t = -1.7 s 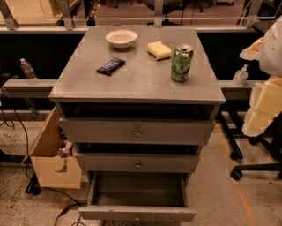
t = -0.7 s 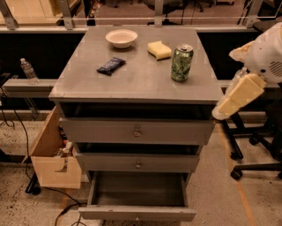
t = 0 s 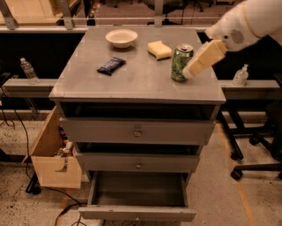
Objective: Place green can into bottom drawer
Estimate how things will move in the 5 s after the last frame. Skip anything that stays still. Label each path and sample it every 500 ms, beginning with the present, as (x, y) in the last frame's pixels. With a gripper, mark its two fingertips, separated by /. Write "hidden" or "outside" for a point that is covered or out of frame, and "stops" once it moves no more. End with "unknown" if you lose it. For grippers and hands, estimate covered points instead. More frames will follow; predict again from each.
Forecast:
green can: (182, 63) (182, 63) (182, 63) (182, 63) (182, 63) (182, 63) (179, 64) (177, 65) (175, 64) (176, 60) (174, 67)
robot gripper: (186, 74)/(207, 32) (177, 68)/(195, 24) (175, 65)/(192, 23) (176, 63)/(193, 26) (176, 61)/(194, 30) (173, 64)/(190, 35) (171, 65)/(185, 45) (170, 64)/(180, 53) (169, 61)/(179, 53) (169, 57)/(180, 48) (167, 64)/(179, 54)

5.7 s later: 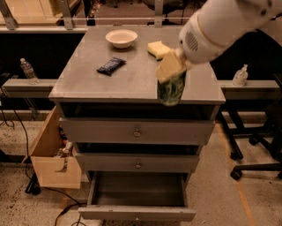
green can: (171, 83) (165, 113) (159, 129) (164, 140) (167, 150) (167, 160) (164, 162) (166, 168) (167, 175) (165, 183) (164, 183)
robot gripper: (161, 79)/(178, 70) (153, 110)/(172, 102) (149, 125)/(167, 118) (154, 135)/(171, 129) (158, 145)/(174, 140) (159, 153)/(174, 150) (156, 156)/(171, 152) (157, 162)/(172, 159) (158, 168)/(173, 166) (158, 176)/(172, 175) (157, 176)/(171, 175)

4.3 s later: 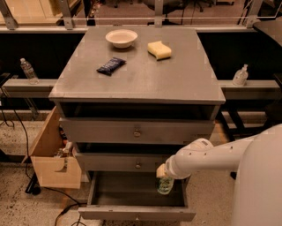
green can: (165, 183) (164, 183) (163, 184) (164, 186) (165, 189) (166, 191) (165, 193) (164, 195) (163, 196) stops
robot gripper: (158, 176)/(172, 175) (158, 176)/(171, 175) (157, 177)/(170, 176) (157, 178)/(170, 179) (159, 181)/(171, 183) (160, 183)/(172, 185) (160, 186)/(171, 188) (159, 188)/(171, 189) stops

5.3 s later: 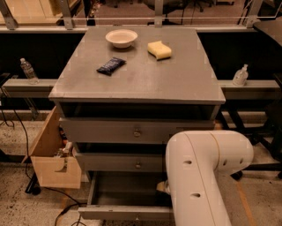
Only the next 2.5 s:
robot gripper: (157, 188)/(169, 191) (155, 187)/(171, 191) (149, 185)/(175, 192) (155, 185)/(180, 194) (161, 187)/(186, 198) (167, 190)/(191, 202)

